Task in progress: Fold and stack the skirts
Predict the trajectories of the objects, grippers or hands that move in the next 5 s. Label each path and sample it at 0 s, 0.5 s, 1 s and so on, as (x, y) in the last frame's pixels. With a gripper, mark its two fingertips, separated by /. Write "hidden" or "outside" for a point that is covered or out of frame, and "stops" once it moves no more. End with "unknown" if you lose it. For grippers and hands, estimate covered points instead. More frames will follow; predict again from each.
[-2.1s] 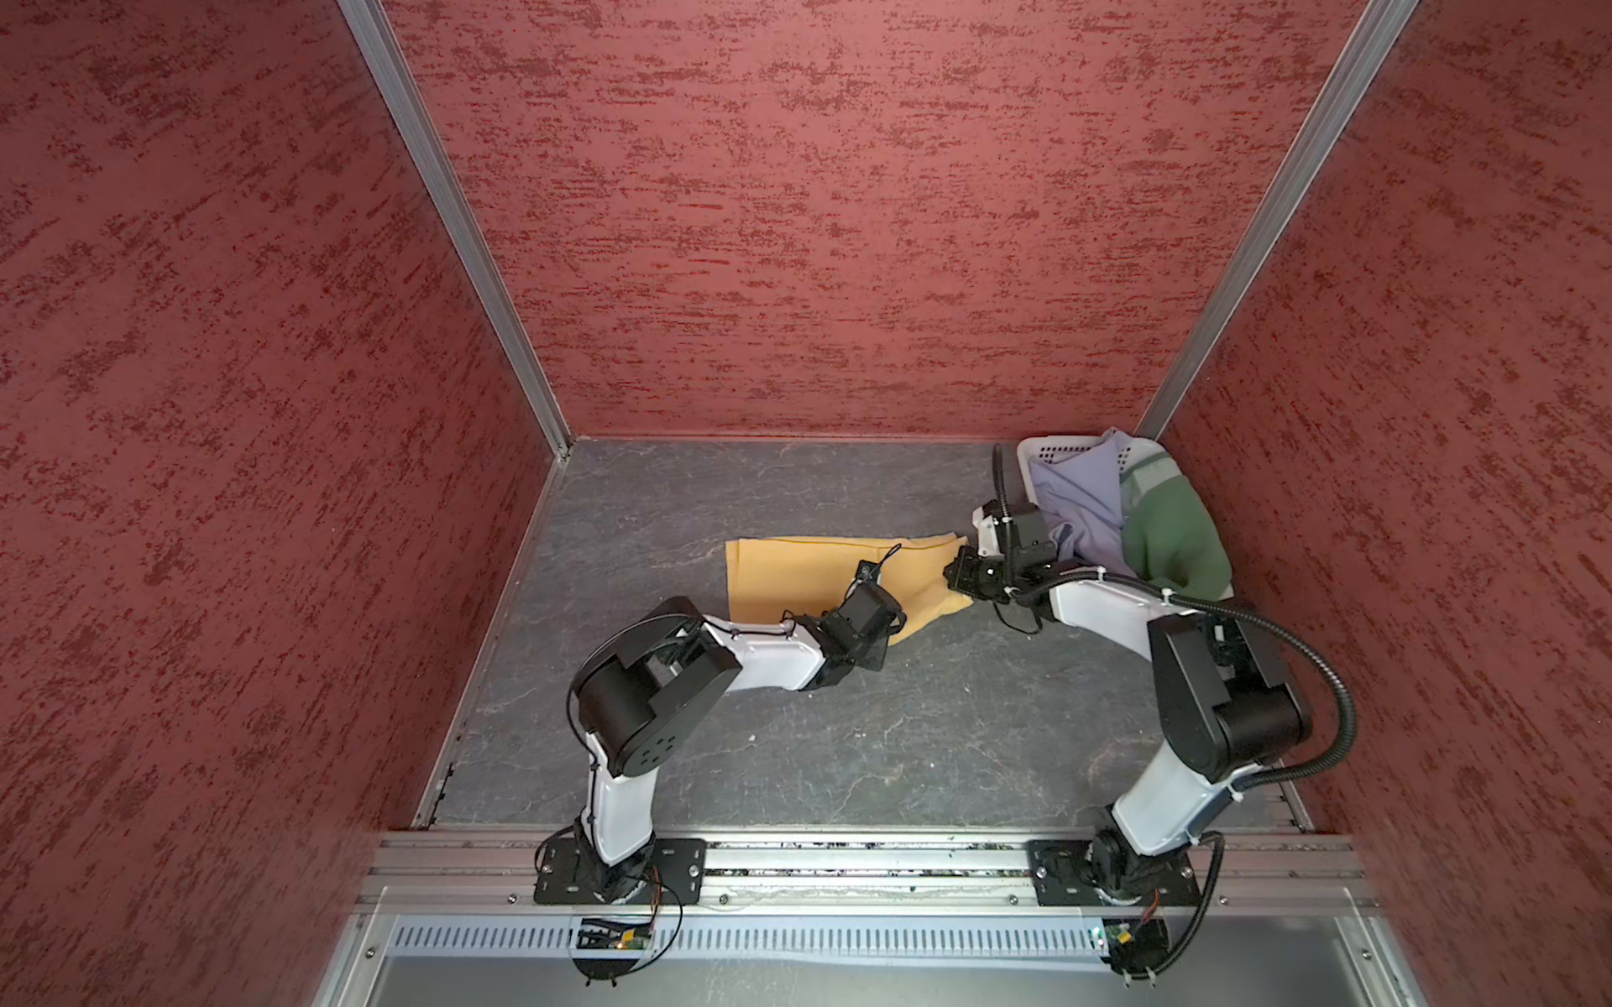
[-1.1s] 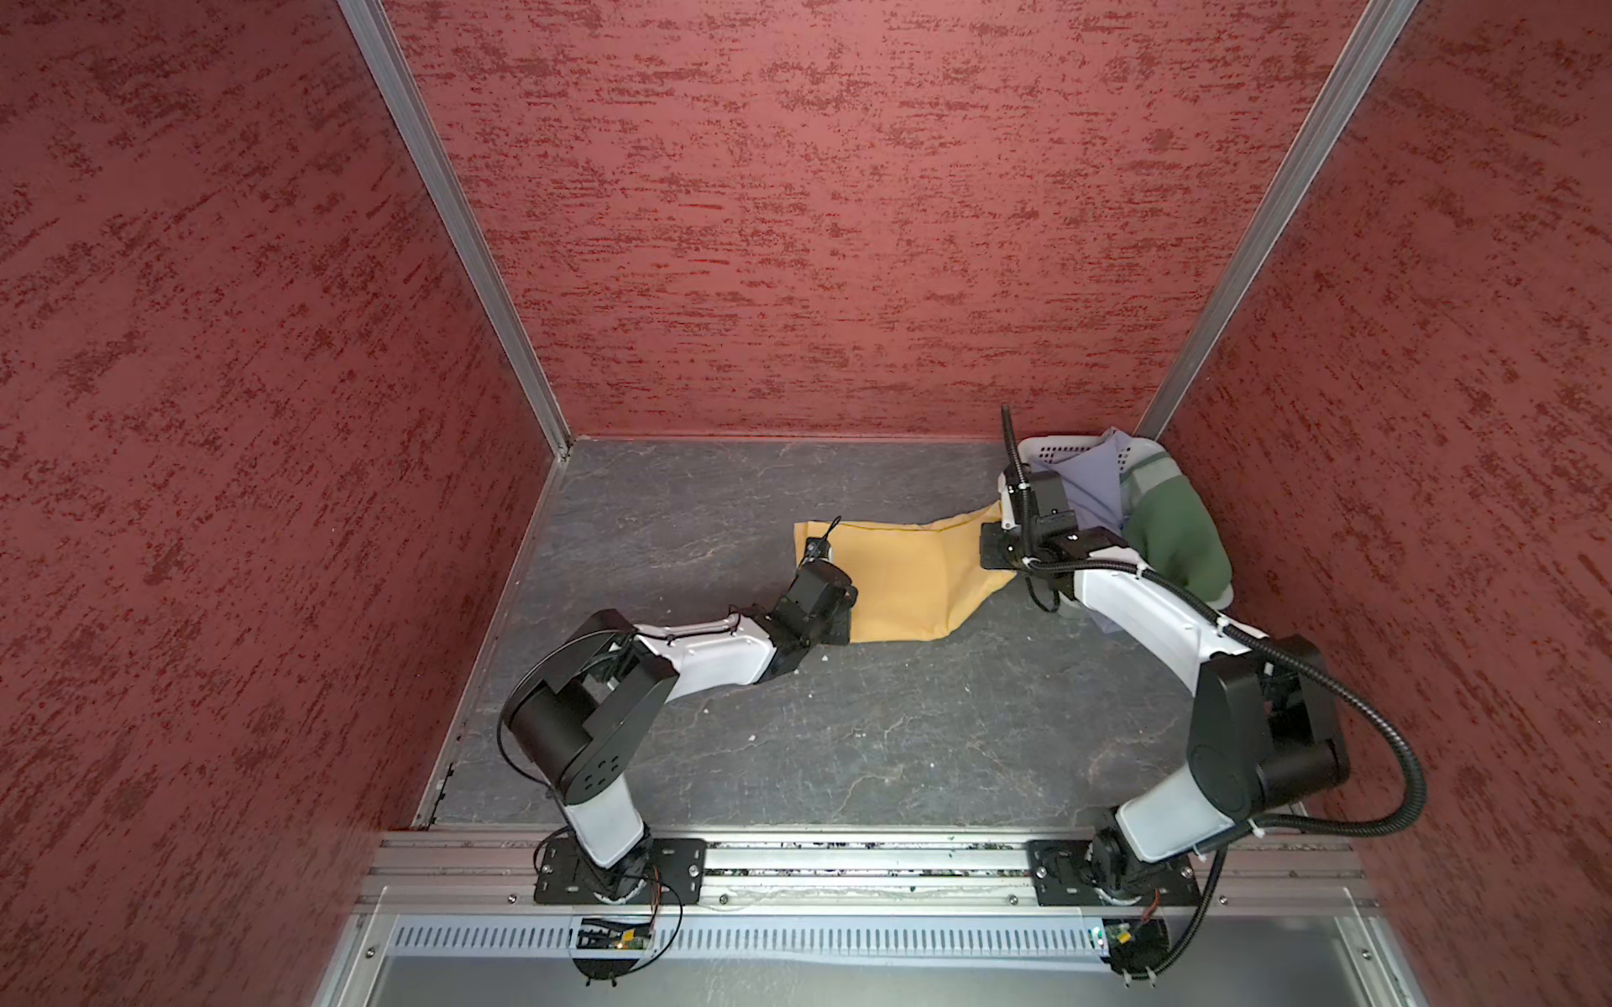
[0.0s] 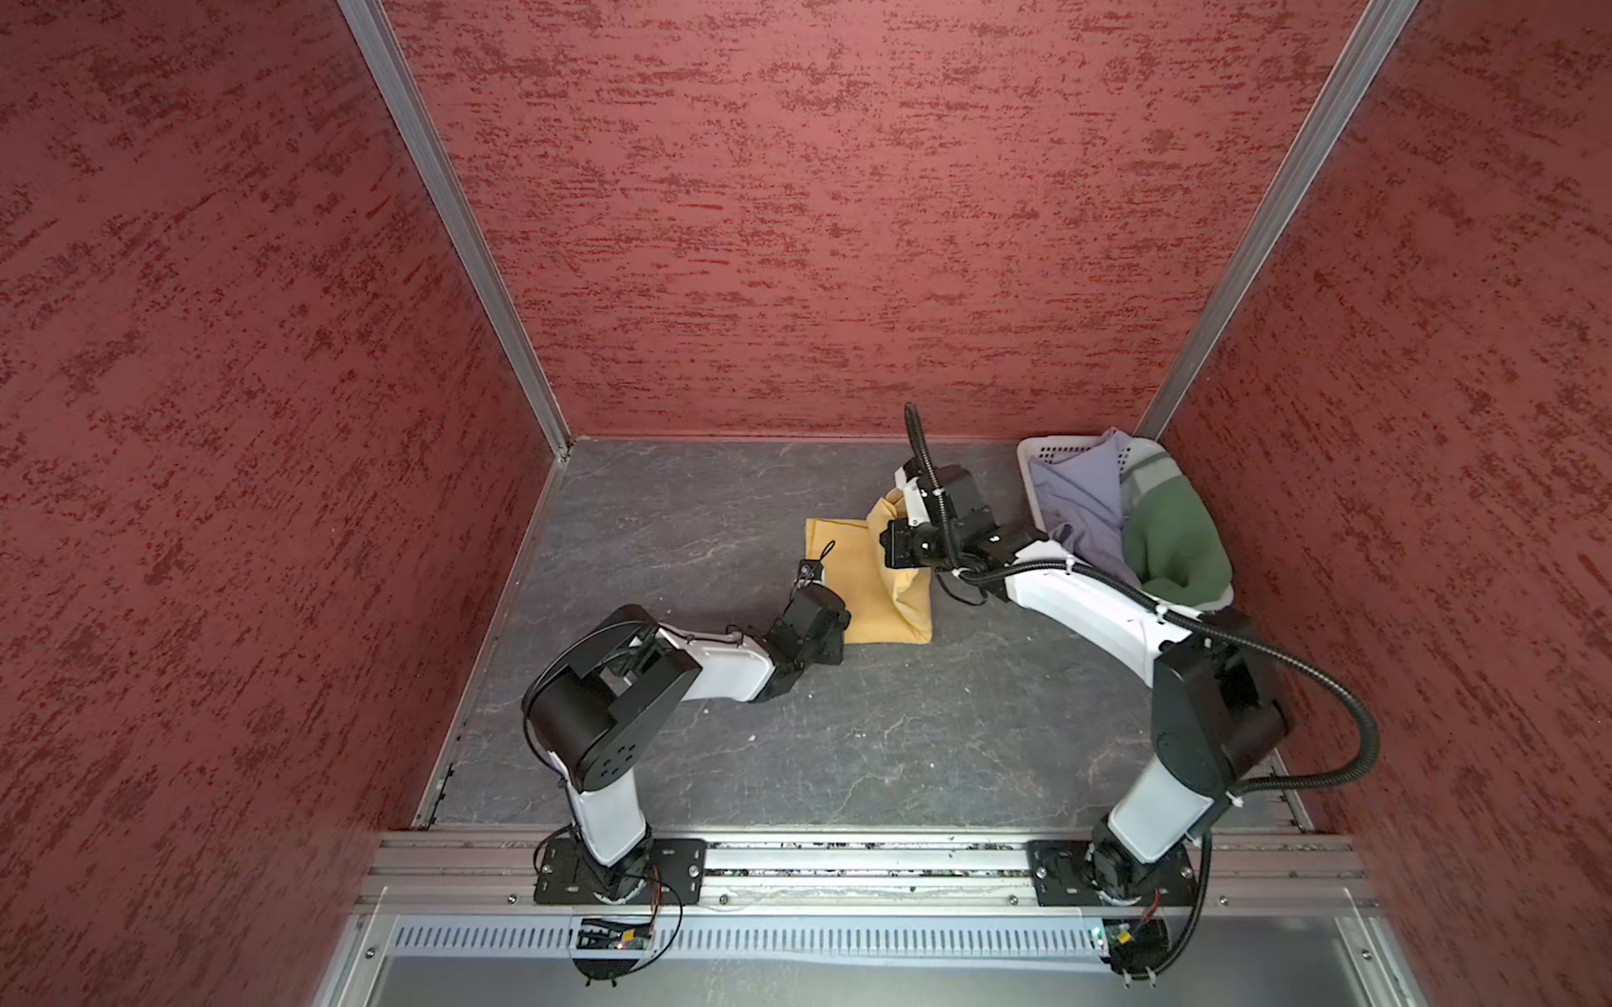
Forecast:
yellow skirt: (871, 579) (866, 582) (866, 582) (864, 582) (864, 582) (876, 584) (874, 584) (874, 584) (875, 584) (869, 579) (796, 539)
robot's left gripper: (826, 626)/(827, 626) (825, 626)/(826, 626) (812, 615)/(816, 615) (784, 591)/(793, 591) (836, 625)/(844, 626) (835, 644)/(841, 645) (798, 617)/(841, 614) (799, 602)/(843, 595) (824, 604)/(857, 599) (834, 601)/(839, 600) (752, 559)/(758, 558)
robot's right gripper: (882, 539)/(885, 538) (855, 563)/(857, 563) (835, 569)/(857, 571) (851, 529)/(877, 531) (886, 597)/(897, 598) (905, 627)/(911, 627) (905, 623)/(913, 624) (904, 623)/(913, 623) (904, 623)/(913, 623) (896, 616)/(915, 616) (888, 552)/(920, 549)

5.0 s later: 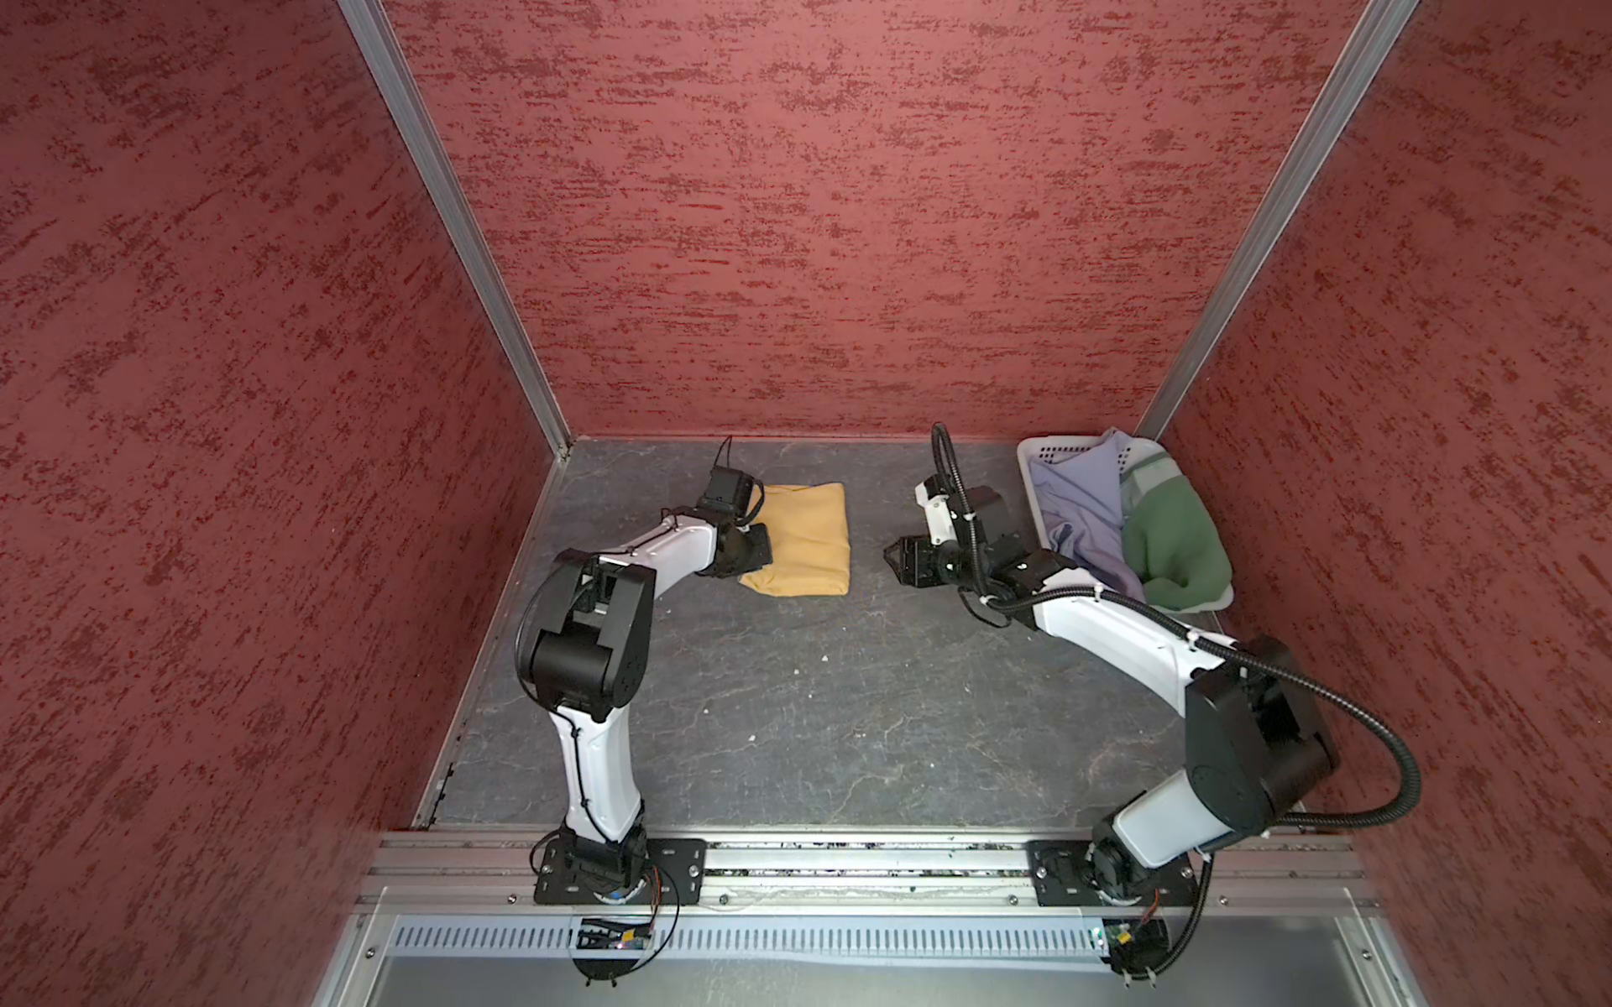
yellow skirt: (796, 539) (730, 501) (720, 501) stops
robot's left gripper: (752, 559)/(758, 558) (689, 516)/(695, 515) (671, 522)/(688, 522) (653, 530)/(704, 527) (672, 527)/(728, 520) (691, 556)/(744, 543) (677, 544)/(729, 529) (675, 544)/(727, 528) (780, 554)/(839, 567) (818, 565)/(876, 584) (817, 564)/(875, 582)
robot's right gripper: (888, 552)/(920, 549) (898, 558)/(932, 553) (902, 560)/(937, 556) (902, 560)/(938, 556) (910, 563)/(947, 558) (911, 563)/(947, 558) (914, 562)/(951, 557) (922, 561)/(960, 557) (994, 505)/(1036, 509) (1070, 505)/(1109, 515) (1062, 513)/(1089, 524)

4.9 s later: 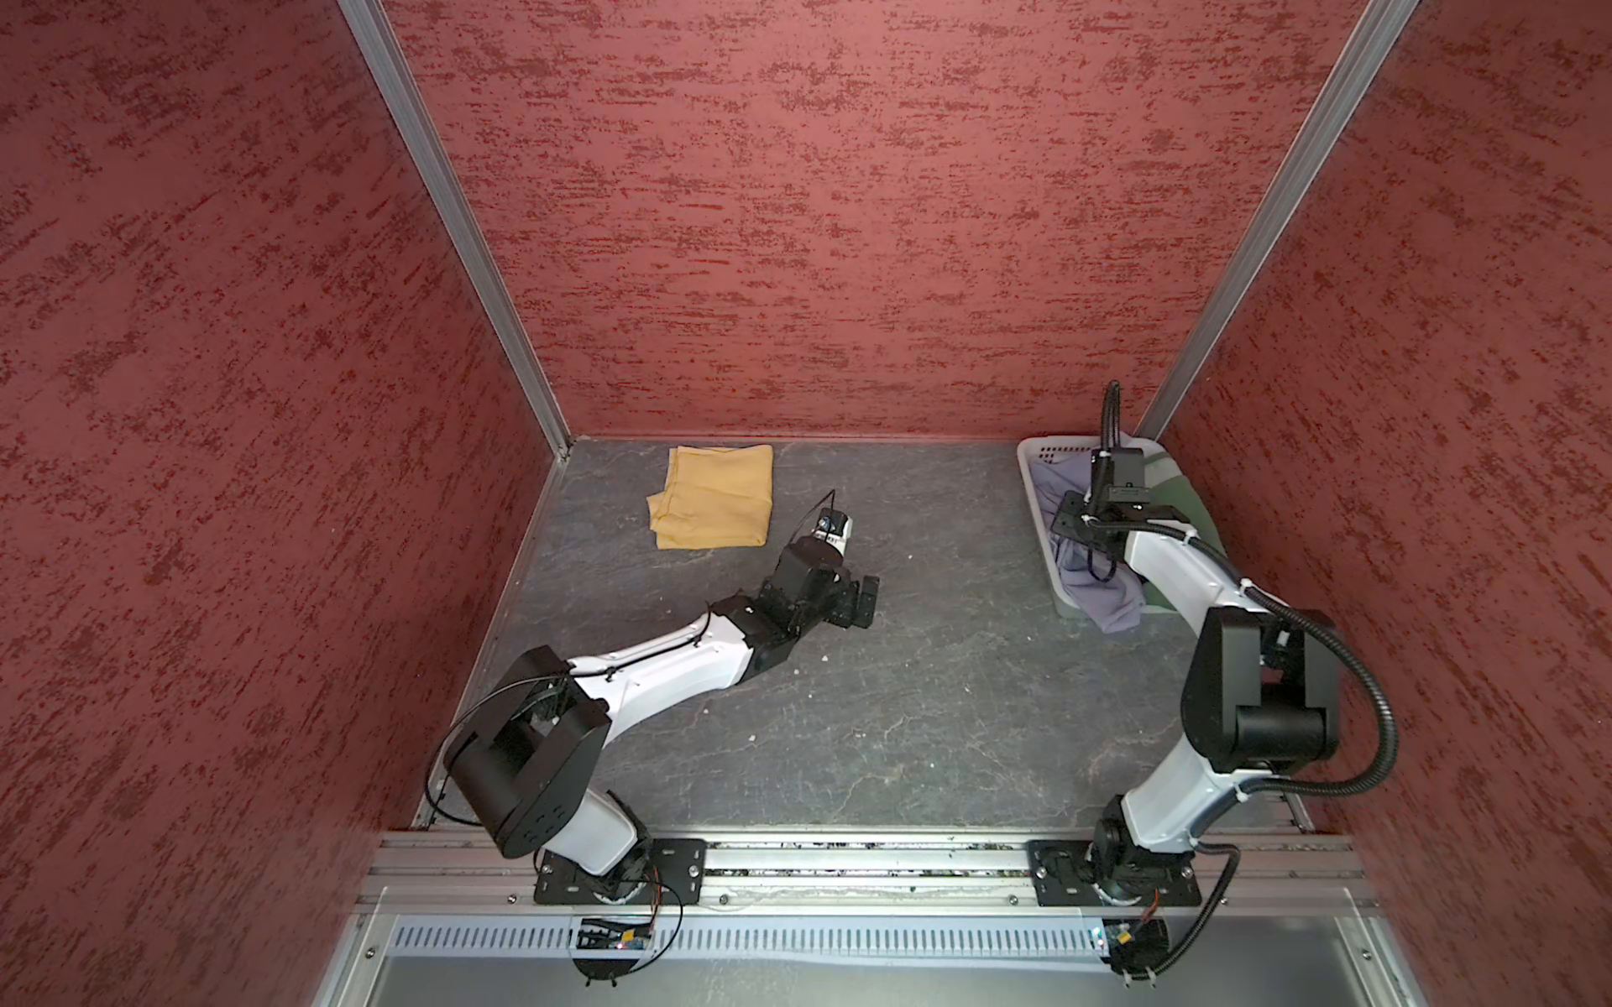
lavender skirt: (1088, 534) (1088, 534) (1091, 531) (1087, 535) (1048, 549) (982, 568) (914, 584) (884, 589) (895, 578) stops
robot's left gripper: (818, 564)/(876, 582) (808, 565)/(865, 582) (803, 568)/(861, 583) (795, 568)/(853, 582) (772, 559)/(832, 568) (744, 560)/(804, 564) (739, 568)/(798, 571) (741, 576)/(799, 579) (753, 592)/(809, 595) (770, 591)/(825, 595) (758, 587)/(813, 586)
robot's right gripper: (1063, 514)/(1091, 525) (1065, 519)/(1067, 520) (1077, 501)/(1078, 502) (1069, 447)/(1070, 447) (966, 439)/(967, 439) (855, 490)/(855, 490) (803, 499)/(803, 499) (813, 490)/(813, 490) (903, 491)/(904, 491) (935, 510)/(957, 506) (923, 581)/(937, 555)

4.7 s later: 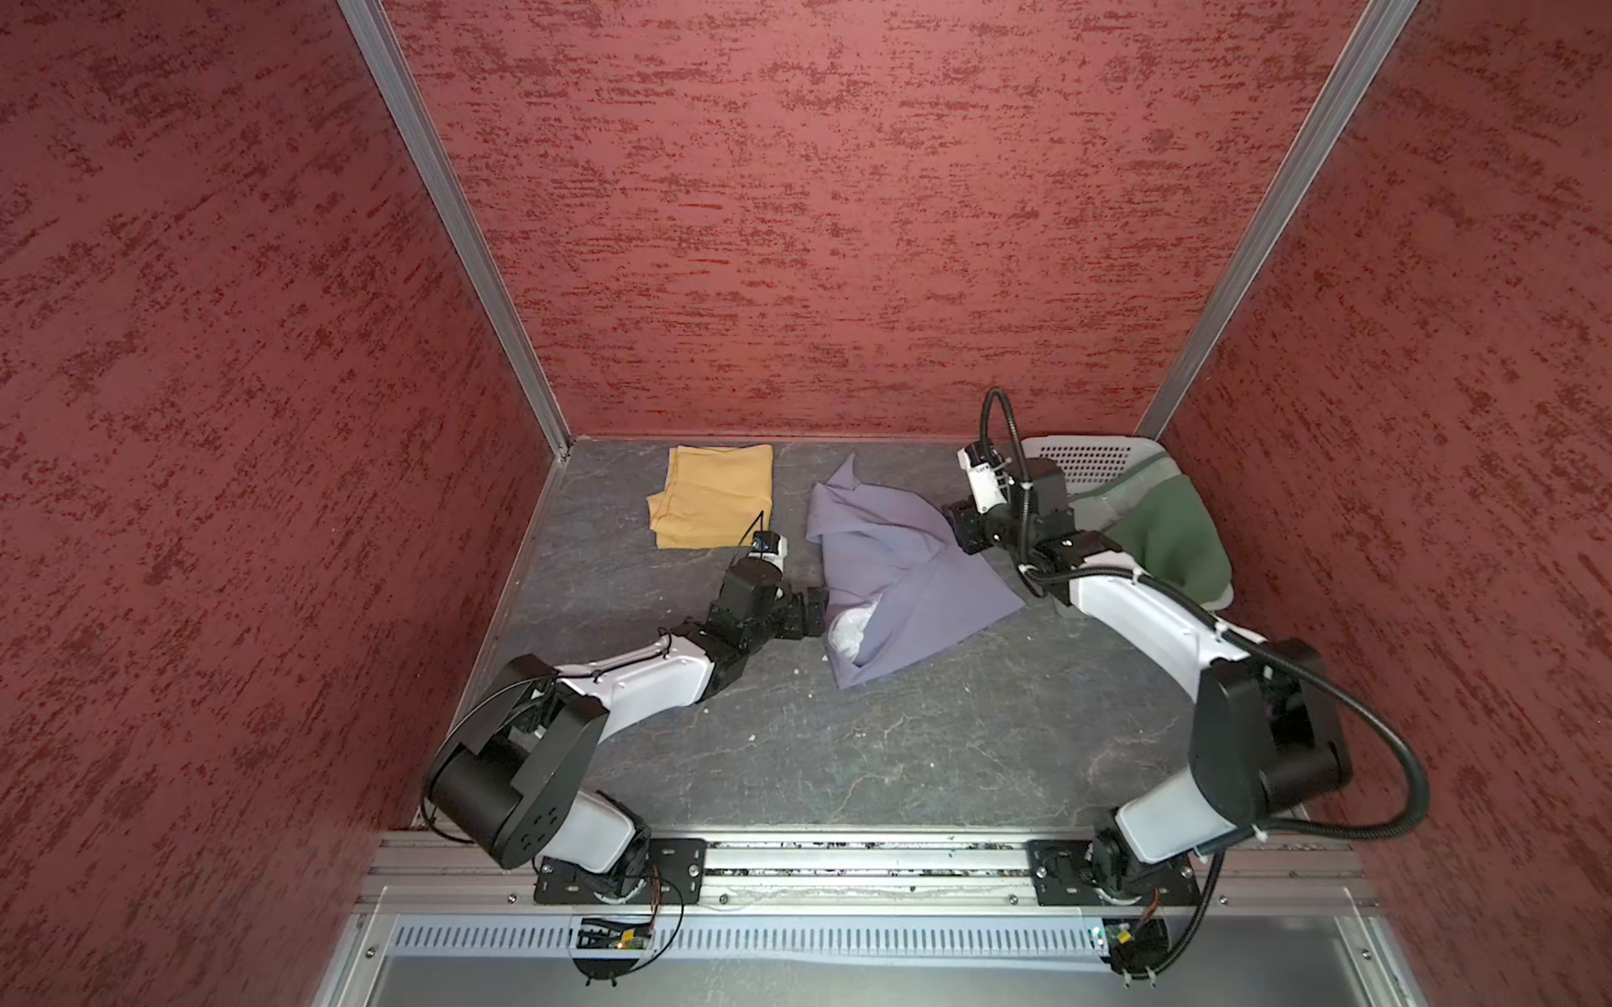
robot's left gripper: (772, 593)/(827, 597) (744, 584)/(799, 581) (713, 592)/(770, 585) (701, 601)/(757, 592) (694, 605)/(750, 594) (694, 609)/(749, 598) (700, 607)/(754, 597) (739, 603)/(794, 607) (814, 599)/(868, 612) (873, 606)/(919, 618) (890, 608)/(891, 608)
robot's right gripper: (942, 510)/(967, 500) (913, 621)/(920, 586) (876, 670)/(864, 636) (855, 691)/(835, 664) (856, 683)/(835, 661) (852, 666)/(849, 663) (834, 617)/(834, 616) (822, 528)/(822, 527) (851, 479)/(851, 478) (859, 466)/(859, 465) (875, 461)/(876, 459)

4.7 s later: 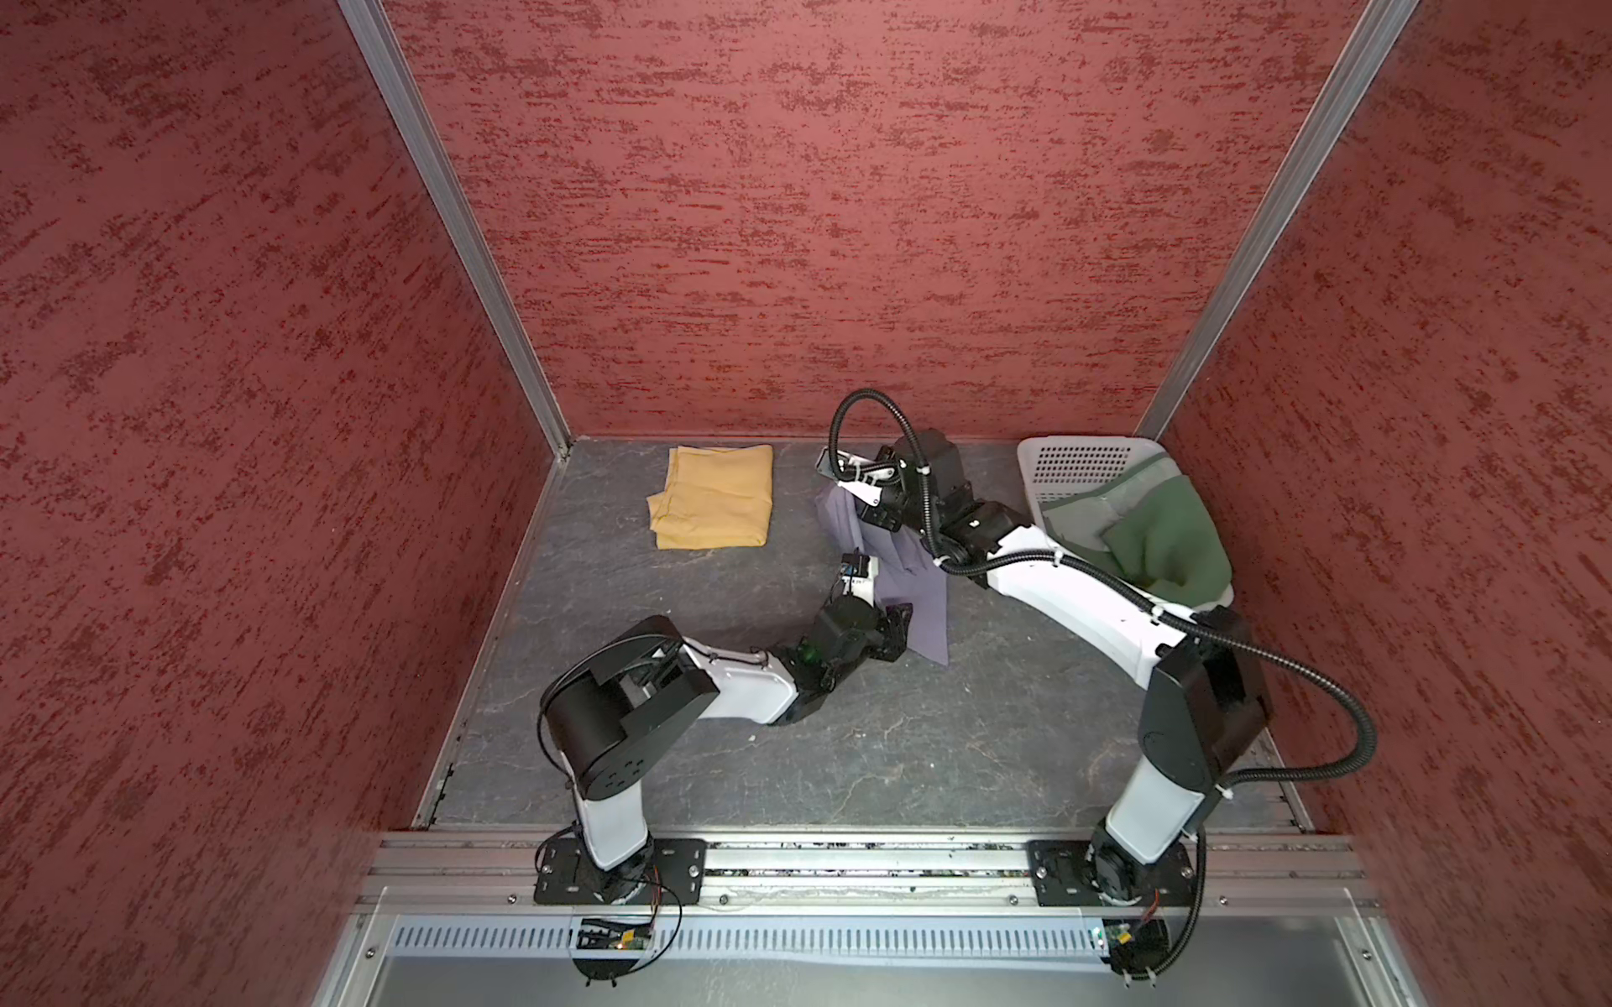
lavender skirt: (894, 564) (891, 550) (888, 537) (882, 528) (875, 519) (880, 488) (886, 550) (870, 618) (865, 614) (872, 604) (873, 598)
robot's left gripper: (881, 604)/(912, 609) (880, 609)/(881, 609) (821, 522)/(822, 523) (790, 479)/(791, 480) (793, 409)/(794, 410) (808, 395)/(810, 396) (799, 453)/(800, 454) (797, 509)/(798, 510) (822, 507)/(823, 508) (821, 472)/(837, 482) (778, 456)/(828, 480)
robot's right gripper: (863, 466)/(864, 464) (887, 459)/(888, 457) (963, 434)/(964, 432) (1004, 447)/(1005, 446) (1009, 448)/(1011, 446) (1017, 438)/(1019, 437) (1036, 471)/(1037, 470) (999, 534)/(1000, 533) (992, 531)/(994, 531) (999, 511)/(1000, 511) (980, 504)/(1012, 492)

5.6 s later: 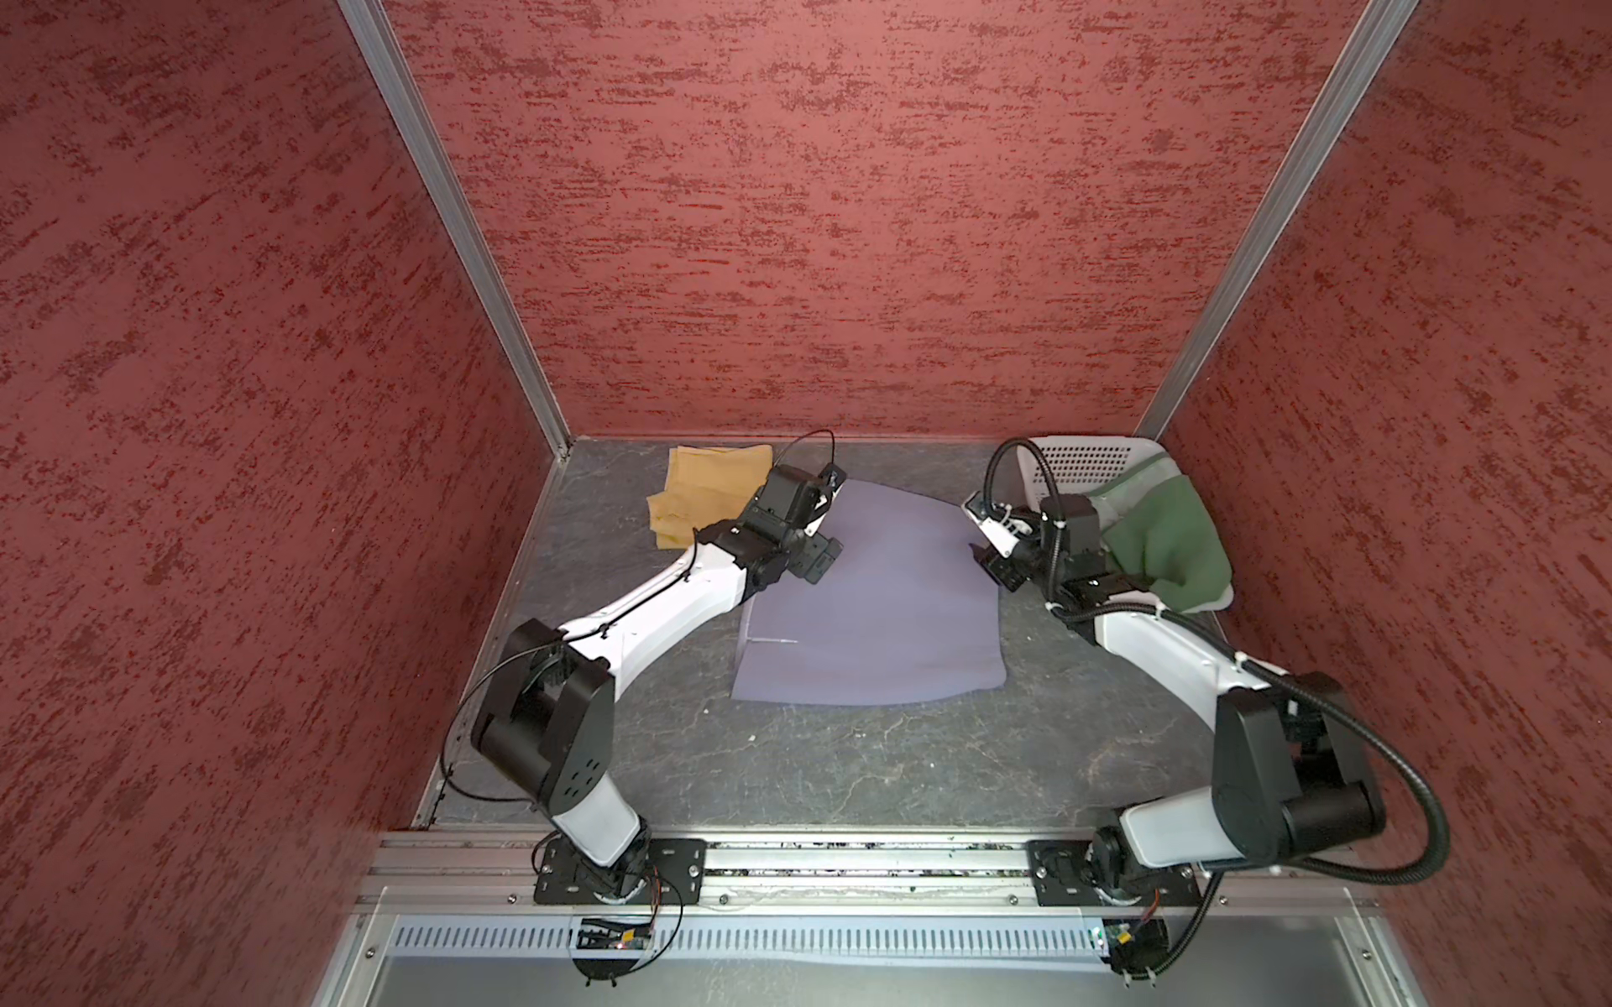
robot's left gripper: (774, 506)/(823, 544) (730, 597)/(789, 617) (700, 664)/(759, 660) (715, 699)/(754, 690) (733, 693)/(748, 688) (735, 685)/(736, 685) (714, 677)/(715, 676) (705, 682)/(724, 677) (702, 679)/(729, 672) (702, 678)/(730, 672) (699, 685)/(743, 675)
robot's right gripper: (973, 544)/(1000, 516) (973, 622)/(987, 588) (955, 647)/(960, 618) (950, 641)/(953, 621) (952, 641)/(953, 624) (952, 648)/(951, 630) (958, 693)/(954, 682) (975, 727)/(969, 709) (978, 710)/(971, 688) (977, 706)/(972, 684) (972, 689)/(971, 684)

